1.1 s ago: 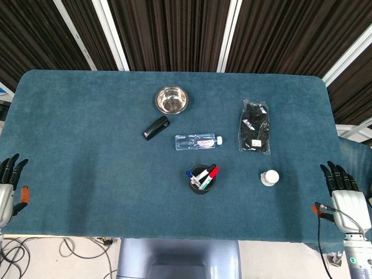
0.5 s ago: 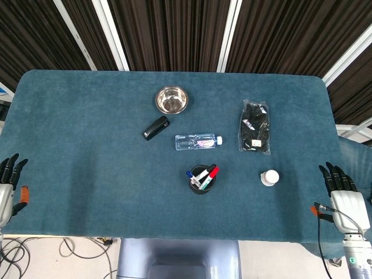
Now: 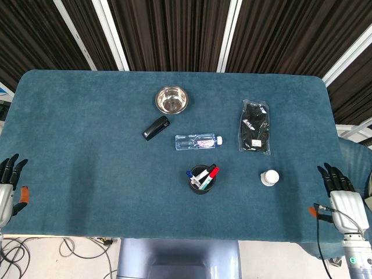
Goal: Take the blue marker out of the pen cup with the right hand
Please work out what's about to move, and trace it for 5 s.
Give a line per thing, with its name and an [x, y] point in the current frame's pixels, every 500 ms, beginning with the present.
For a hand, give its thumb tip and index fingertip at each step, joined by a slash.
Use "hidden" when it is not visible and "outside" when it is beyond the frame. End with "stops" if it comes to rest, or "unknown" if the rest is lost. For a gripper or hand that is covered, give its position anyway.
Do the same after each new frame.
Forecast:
right robot hand: [309, 208]/[318, 166] [285, 204]/[290, 161] [247, 194]/[241, 153] [214, 190]/[203, 157] [195, 189]/[187, 167] [191, 186]/[187, 171] [191, 183]/[188, 173] [191, 181]/[189, 172] stops

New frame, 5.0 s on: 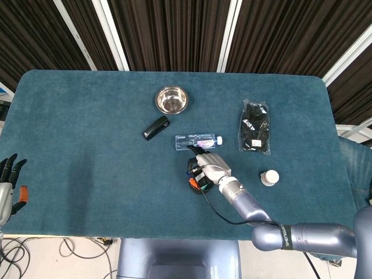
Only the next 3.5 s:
blue-capped white marker: [194, 180] [195, 179] [199, 169] [223, 135] [245, 154] [239, 166] [228, 167] [226, 164]
right robot hand: [189, 180]/[189, 171] [191, 177]/[190, 170] [197, 164]/[197, 158] [221, 133]/[223, 126] [243, 151]/[244, 145] [236, 166]/[234, 159] [239, 167]/[236, 149] [264, 176]/[263, 144]

